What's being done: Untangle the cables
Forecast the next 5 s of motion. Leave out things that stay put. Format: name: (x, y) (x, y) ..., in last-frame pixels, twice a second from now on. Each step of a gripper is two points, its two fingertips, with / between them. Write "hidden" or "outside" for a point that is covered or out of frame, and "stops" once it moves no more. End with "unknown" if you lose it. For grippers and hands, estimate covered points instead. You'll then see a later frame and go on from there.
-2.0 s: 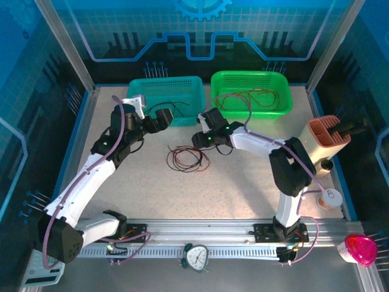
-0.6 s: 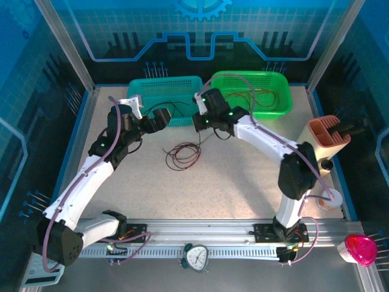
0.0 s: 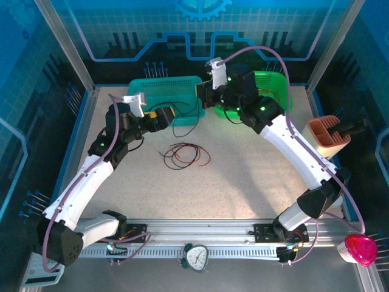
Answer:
black cable: (187, 121) (189, 114) (186, 111) (177, 100) (171, 99) (168, 100) stops
robot's left gripper: (156, 114)/(172, 110) (163, 98)/(177, 98) (161, 100)/(176, 100) (146, 107)/(165, 104) (142, 111)/(161, 107) (143, 112)/(161, 107) (144, 113)/(162, 108) (145, 113)/(163, 108) (144, 115)/(163, 111) (156, 113)/(174, 110) (170, 94)/(185, 92)
robot's right gripper: (197, 87)/(197, 87) (197, 76)/(197, 76) (193, 73)/(194, 73) (184, 61)/(184, 61) (181, 61)/(182, 61) (173, 92)/(175, 93) (170, 80)/(180, 81) (179, 74)/(188, 74) (169, 83)/(178, 83) (173, 73)/(181, 77) (174, 69)/(181, 75)

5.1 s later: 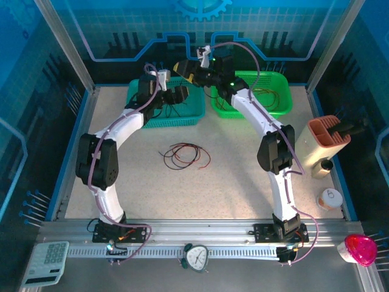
robot's left gripper: (172, 91)/(186, 90) (182, 85)/(182, 85) (170, 90)/(170, 90) (151, 101)/(161, 100) (141, 103)/(159, 101) (130, 98)/(149, 93) (131, 88)/(149, 79) (170, 109)/(189, 111) (191, 113)/(208, 122) (198, 109)/(207, 113) (201, 104)/(201, 104)
robot's right gripper: (174, 69)/(181, 75) (174, 68)/(181, 74) (182, 66)/(189, 70) (199, 78)/(208, 80) (205, 99)/(216, 99) (197, 110)/(209, 109) (191, 113)/(203, 111) (216, 107)/(227, 109) (229, 108)/(239, 111) stops

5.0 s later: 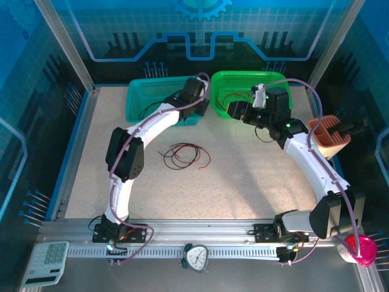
black cable: (167, 106) (163, 101) (162, 102) stops
robot's left gripper: (200, 103)/(201, 103) (151, 79)/(151, 79) (153, 106)/(153, 106) (151, 107)/(164, 110) (146, 103)/(165, 106) (137, 96)/(157, 95) (137, 85)/(157, 81) (142, 107)/(162, 102) stops
robot's right gripper: (228, 108)/(237, 111) (223, 110)/(233, 112) (222, 111)/(232, 113) (220, 112)/(230, 114) (217, 113)/(227, 114) (214, 115)/(224, 116) (209, 128)/(220, 128) (200, 165)/(210, 160) (199, 169)/(206, 162) (200, 172)/(205, 166) (200, 170)/(203, 167)

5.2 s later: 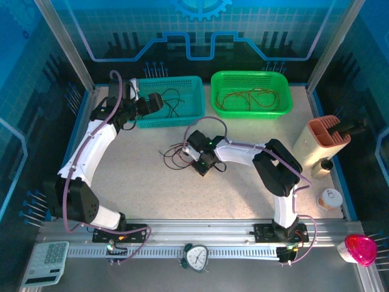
red cable: (192, 156) (193, 149) (194, 141) (204, 126) (216, 102) (223, 100) (230, 99) (233, 98) (237, 100) stops
robot's left gripper: (140, 108)/(159, 101) (140, 106)/(159, 99) (153, 114)/(170, 108) (171, 113)/(187, 109) (180, 115)/(196, 112) (180, 117)/(196, 114) (180, 116)/(197, 113) (181, 117)/(198, 114) (181, 117)/(198, 114) (172, 125)/(191, 122) (149, 152)/(162, 144)
robot's right gripper: (201, 168)/(201, 167) (193, 148)/(193, 147) (198, 113)/(199, 112) (202, 77)/(203, 76) (218, 45)/(219, 45) (237, 13)/(237, 13) (248, 10)/(248, 10) (231, 63)/(232, 63) (239, 87)/(249, 89) (233, 70)/(245, 74) (202, 124)/(213, 123)

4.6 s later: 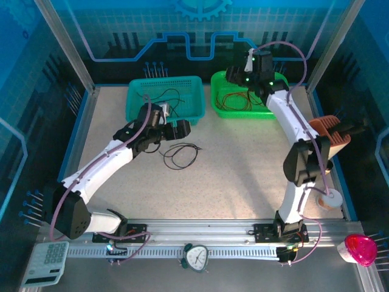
black cable: (180, 156) (180, 156) (180, 156) (180, 156) (179, 146) (178, 135) (185, 119) (189, 109) (189, 103) (189, 100) (194, 98)
black cable: (181, 156) (181, 156) (181, 156) (181, 156) (179, 150) (176, 144) (190, 139) (198, 135) (196, 130) (191, 124) (205, 127)
robot's left gripper: (168, 130)/(188, 127) (150, 152)/(162, 145) (156, 146)/(165, 142) (156, 151)/(162, 149) (160, 149)/(160, 149) (167, 115)/(167, 115) (173, 87)/(173, 87) (173, 74)/(173, 74) (175, 67)/(175, 67) (178, 60)/(178, 60) (181, 60)/(181, 60)
robot's right gripper: (228, 73)/(240, 76) (202, 132)/(213, 130) (199, 134)/(211, 132) (200, 132)/(212, 130) (201, 132)/(213, 129) (201, 131)/(212, 129) (200, 132)/(212, 129) (208, 131)/(220, 129) (211, 132)/(222, 130) (210, 131)/(219, 129) (211, 128)/(211, 128)

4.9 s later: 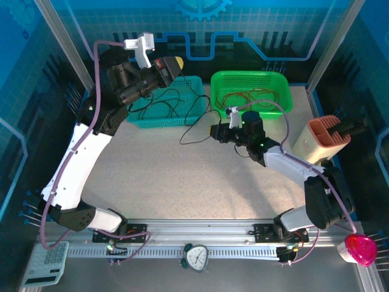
black cable: (194, 99) (191, 93) (187, 88) (176, 92) (157, 67) (161, 77) (175, 102) stops
black cable: (201, 128) (222, 123) (242, 119) (247, 118) (249, 119) (246, 119) (239, 119) (231, 117) (228, 117) (217, 116) (210, 117)
robot's left gripper: (181, 61)/(181, 61) (173, 54)/(173, 54) (123, 42)/(123, 42) (124, 30)/(124, 30) (133, 3)/(133, 3) (151, 40)/(151, 40) (154, 77)/(157, 76) (129, 81)/(150, 75) (143, 80)/(161, 75) (190, 95)/(202, 103) (198, 103)/(207, 111)
robot's right gripper: (209, 128)/(212, 128) (234, 122)/(235, 122) (257, 124)/(258, 125) (259, 124)/(259, 124) (261, 125)/(262, 125) (260, 126)/(261, 126) (248, 120)/(248, 120) (242, 118)/(242, 118) (238, 117)/(239, 117) (225, 114)/(226, 114) (219, 115)/(219, 115)

